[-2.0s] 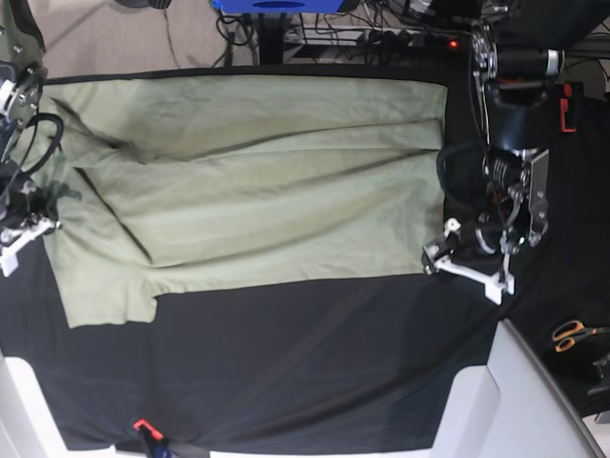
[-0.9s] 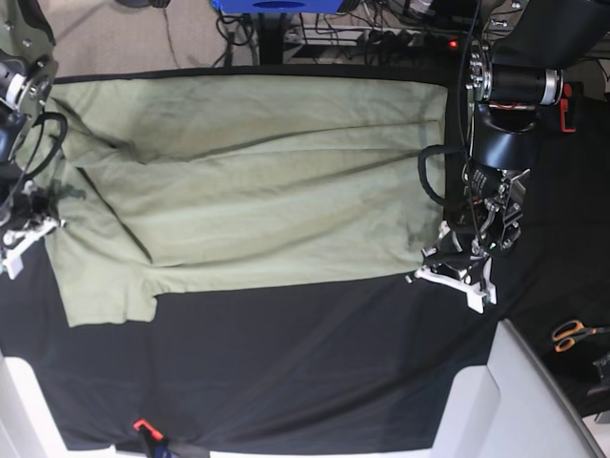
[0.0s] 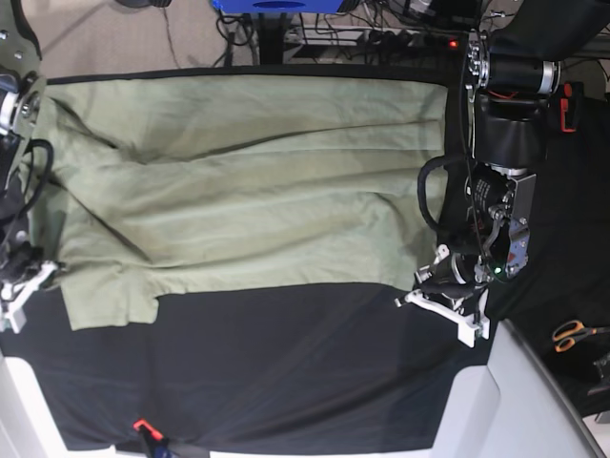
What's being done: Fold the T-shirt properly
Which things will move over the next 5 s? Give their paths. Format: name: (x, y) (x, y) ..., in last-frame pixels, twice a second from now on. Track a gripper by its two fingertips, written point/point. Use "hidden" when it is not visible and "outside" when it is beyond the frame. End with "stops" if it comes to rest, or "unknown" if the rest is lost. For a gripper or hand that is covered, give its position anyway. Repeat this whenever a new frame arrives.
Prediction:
light green T-shirt: (230, 188) (227, 196) (225, 197) (223, 195) (218, 181) (215, 164) (214, 155) stops
robot's left gripper: (420, 303)/(419, 304) (418, 327)/(416, 327) (419, 314)/(418, 315) (423, 317)/(421, 317) (425, 274)/(423, 275) (445, 239)/(444, 239) (445, 221)/(443, 221) (443, 214)/(441, 214) stops
robot's right gripper: (49, 288)/(47, 288) (31, 321)/(29, 320) (49, 297)/(48, 297) (46, 290)/(44, 290) (32, 268)/(30, 268) (9, 252)/(8, 252) (16, 219)/(14, 219) (31, 206)/outside (62, 261)/(26, 263) (75, 251)/(41, 251) (65, 261)/(64, 261)

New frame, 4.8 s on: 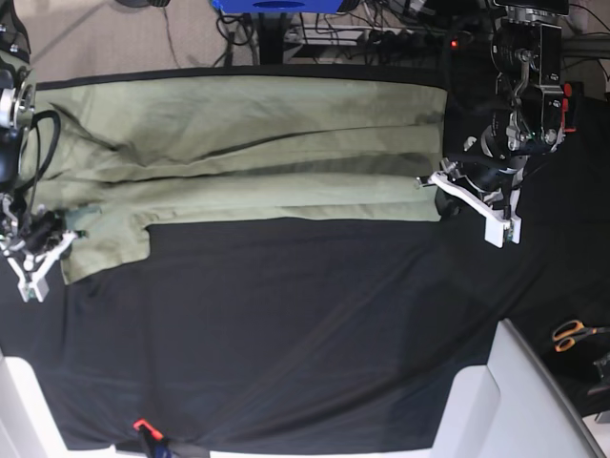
light green T-shirt: (215, 154) (213, 160) (213, 175) (210, 180) (207, 185) (207, 186) (209, 178) (212, 163) (214, 152) stops
robot's left gripper: (444, 210)/(442, 211) (446, 236)/(444, 236) (446, 255)/(444, 255) (446, 255)/(444, 255) (446, 253)/(444, 253) (446, 250)/(444, 251) (442, 241)/(440, 241) (448, 215)/(446, 215) (434, 202)/(432, 202) (437, 181)/(436, 181) (437, 173)/(435, 173)
robot's right gripper: (68, 256)/(67, 256) (54, 293)/(53, 293) (47, 318)/(47, 318) (43, 344)/(42, 344) (72, 361)/(72, 361) (74, 365)/(73, 366) (75, 309)/(74, 309) (35, 261)/(34, 261) (32, 212)/(31, 213) (25, 190)/(25, 191) (52, 164)/(51, 164)

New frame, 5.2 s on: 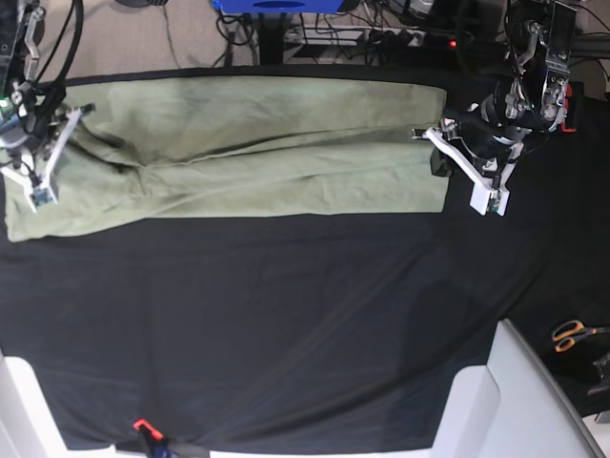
light green T-shirt: (219, 150) (219, 149) (219, 149) (219, 149) (219, 149) (219, 149) (219, 149) (217, 149) (207, 150) (200, 151) (200, 151)
robot's left gripper: (437, 172)/(435, 172) (436, 172)/(434, 171) (436, 171)/(434, 171) (426, 164)/(424, 164) (417, 154)/(414, 153) (432, 159)/(403, 153) (497, 174)/(439, 176) (502, 146)/(502, 146) (501, 144)/(501, 144) (496, 135)/(496, 135) (445, 160)/(395, 159)
robot's right gripper: (53, 158)/(53, 158) (65, 142)/(65, 143) (60, 131)/(59, 131) (33, 125)/(9, 119) (44, 145)/(4, 134) (31, 162)/outside (22, 234)/outside (25, 233)/(24, 232) (11, 218)/(10, 217) outside outside

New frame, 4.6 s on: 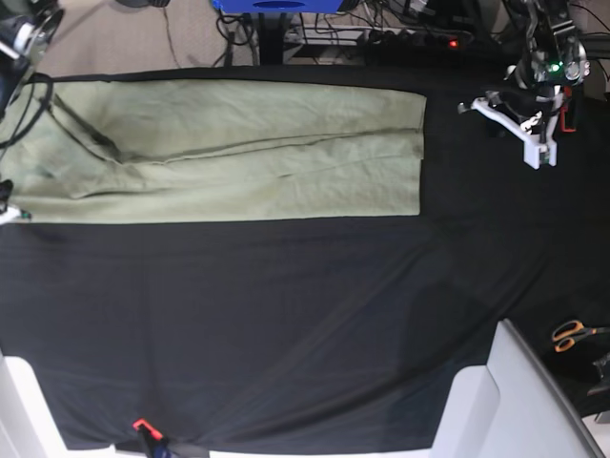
light green T-shirt: (200, 151) (200, 151) (200, 151) (238, 151) (276, 151) (277, 151) (255, 150) (237, 150) stops
robot's left gripper: (495, 132)/(490, 133) (442, 157)/(394, 159) (405, 167)/(364, 168) (419, 160)/(417, 160) (520, 154)/(517, 155) (405, 165)/(402, 164) (315, 174)/(312, 173) (290, 166)/(287, 165) (272, 161)/(238, 148) (223, 160)/(174, 122) (287, 183)/(253, 165)
robot's right gripper: outside outside outside (4, 203)/(3, 203) (14, 197)/(13, 197) (15, 199)/(13, 198) (14, 197)/(13, 197) (13, 197)/(11, 196) (12, 197)/(10, 197) (11, 198)/(10, 198) (11, 203)/(9, 202)

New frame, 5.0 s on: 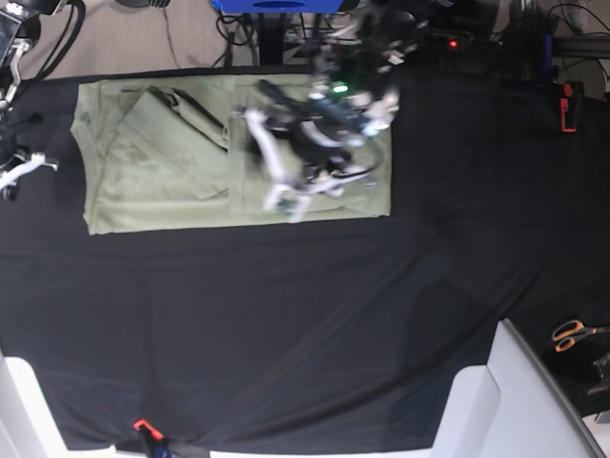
light green T-shirt: (234, 150) (234, 150) (234, 150) (234, 150) (234, 150) (234, 150) (234, 149) (189, 150) (205, 152) (235, 152) (246, 151)
robot's left gripper: (287, 183)/(253, 165) (345, 110)/(345, 110) (362, 91)/(362, 91) (510, 89)/(510, 89) (493, 63)/(493, 63) (492, 72)/(492, 72) (489, 68)/(489, 68) (479, 67)/(479, 67) (466, 74)/(466, 74) stops
robot's right gripper: (11, 203)/(9, 202) (7, 210)/(6, 209) (10, 211)/(8, 211) (54, 168)/(21, 154) (98, 172)/(66, 159) (140, 171)/(113, 163) (134, 159)/(130, 158) (78, 162)/(76, 162) (134, 178)/(131, 178) (212, 170)/(209, 170) (253, 168)/(250, 169)

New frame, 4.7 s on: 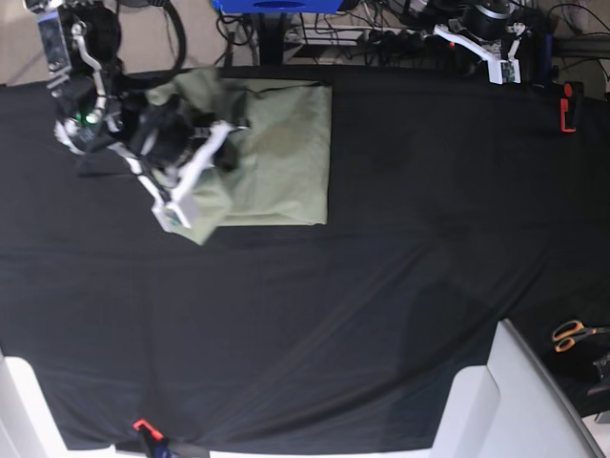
light green T-shirt: (243, 152) (248, 151) (252, 151) (254, 150) (255, 150) (256, 150) (249, 149) (250, 149) (250, 149) (251, 148) (263, 156)
robot's left gripper: (466, 73)/(465, 73) (465, 64)/(465, 64) (467, 66)/(467, 66) (467, 66)/(467, 66) (468, 66)/(467, 66) (433, 92)/(433, 92) (402, 109)/(402, 109) (405, 159)/(373, 159) (374, 146)/(328, 148) (327, 157)/(281, 155) (303, 160)/(298, 159)
robot's right gripper: (237, 172)/(234, 173) (256, 171)/(253, 172) (280, 172)/(263, 173) (318, 184)/(295, 188) (323, 190)/(303, 196) (208, 152)/(208, 152) (191, 151)/(191, 151) (200, 154)/(199, 154) (191, 154)/(191, 154) (191, 155)/(190, 155) (126, 181)/(125, 181)

